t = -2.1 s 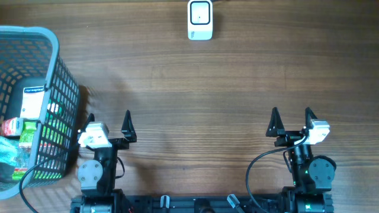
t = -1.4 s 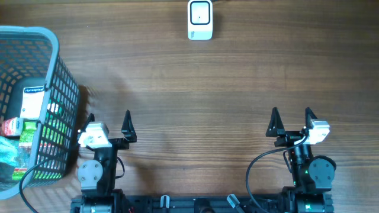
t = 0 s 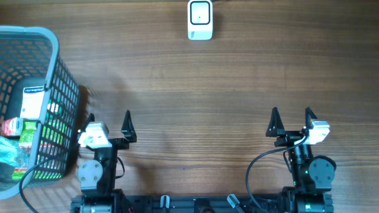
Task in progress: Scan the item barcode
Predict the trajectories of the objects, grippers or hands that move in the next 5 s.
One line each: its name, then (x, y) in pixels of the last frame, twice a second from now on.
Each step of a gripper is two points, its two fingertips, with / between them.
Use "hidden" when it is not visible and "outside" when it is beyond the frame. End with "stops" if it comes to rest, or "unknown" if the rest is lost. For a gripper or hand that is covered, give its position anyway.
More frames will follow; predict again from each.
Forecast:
robot's left gripper: (96, 114)/(127, 112) (96, 114)/(127, 112) (96, 114)/(127, 112) (107, 112)/(137, 115) (94, 98)/(128, 98) (58, 80)/(94, 64) outside/(13, 78) (33, 116)/(48, 89) (56, 126)/(69, 104) (47, 113)/(56, 99) (32, 30)/(44, 6)

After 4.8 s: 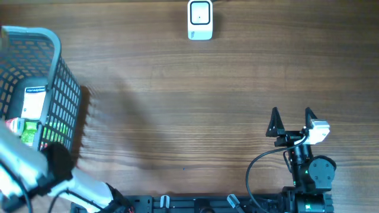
grey plastic basket: (35, 108) (35, 108) (35, 108) (35, 108) (35, 108) (35, 108) (36, 109) (36, 109) (30, 107) (27, 106) (26, 106)
small jar with green lid: hidden (187, 47) (204, 81) (204, 103) (203, 105) stops
white Hansaplast packet: (34, 102) (34, 102) (34, 102) (34, 102) (34, 102) (34, 102) (36, 103) (36, 103) (29, 102) (25, 101) (25, 101)
small red tissue pack: (13, 127) (13, 127) (13, 127) (13, 127) hidden hidden hidden hidden hidden (5, 125) hidden
robot's left gripper: outside (156, 36)/(175, 23) (202, 91)/(212, 77) (205, 121)/(212, 97) (112, 75)/(119, 34) outside/(3, 95) (46, 155)/(53, 125) (47, 153)/(54, 123) (47, 152)/(53, 124) (8, 131)/(13, 99) (20, 155)/(19, 125)

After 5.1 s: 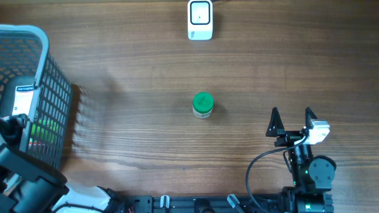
green snack bag: (30, 147) (30, 147) (27, 131) (19, 89) (65, 62) (151, 98) (171, 121) (169, 124) stops
robot's left gripper: (31, 160)/(29, 131) (37, 160)/(35, 132) (34, 145)/(34, 144) outside (73, 59)/(73, 59) (162, 110)/(162, 110) (153, 114)/(181, 101) outside/(15, 41) outside outside/(22, 74) (7, 107)/(38, 97)

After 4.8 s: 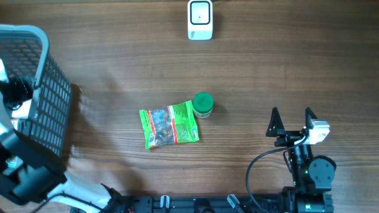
white Hansaplast packet: (25, 101) (25, 101) (25, 100) (25, 98) (23, 95) hidden (231, 67) (249, 103) stops
robot's left gripper: (1, 103)/(33, 91) (3, 104)/(34, 96) (18, 105)/(46, 97) (29, 105)/(43, 100) (11, 93)/(26, 87) (48, 24)/(66, 25) (233, 78)/(245, 87) (241, 98)/(266, 106) (171, 39)/(205, 46) outside (7, 134)/(3, 105)

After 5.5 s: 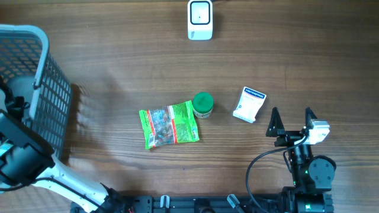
small red tissue pack: hidden hidden hidden hidden (80, 21) hidden (231, 99) stops
robot's left gripper: (17, 141)/(18, 115) (15, 136)/(19, 119) (18, 128)/(18, 127) outside (182, 50)/(182, 50) (233, 99)/(234, 99) (218, 70)/(249, 73) (16, 80)/(39, 43) (2, 158)/(3, 126) (5, 157)/(21, 131) (6, 167)/(15, 149)

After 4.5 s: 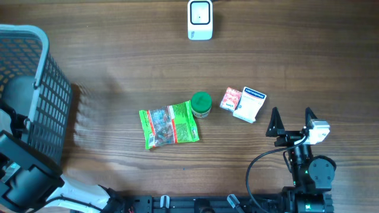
teal wipes pack: hidden hidden hidden (39, 25) (112, 56) (203, 96) (239, 119) (239, 124) (238, 124) (237, 124) (235, 123)
robot's left gripper: (5, 157)/(21, 131) (6, 167)/(15, 149) (1, 130)/(1, 129) (25, 36)/(25, 36) (201, 59)/(201, 59) (244, 112)/(244, 112) (235, 112)/(248, 107) (215, 56)/(239, 51) outside outside outside/(39, 101)
robot's right gripper: (274, 108)/(305, 108) (274, 108)/(305, 108) (274, 108)/(305, 108) (274, 108)/(305, 108) (274, 108)/(305, 108) (274, 108)/(305, 108) (274, 108)/(305, 108) (274, 108)/(305, 108) (274, 108)/(305, 108) (269, 109)/(290, 114) (239, 126)/(249, 136)

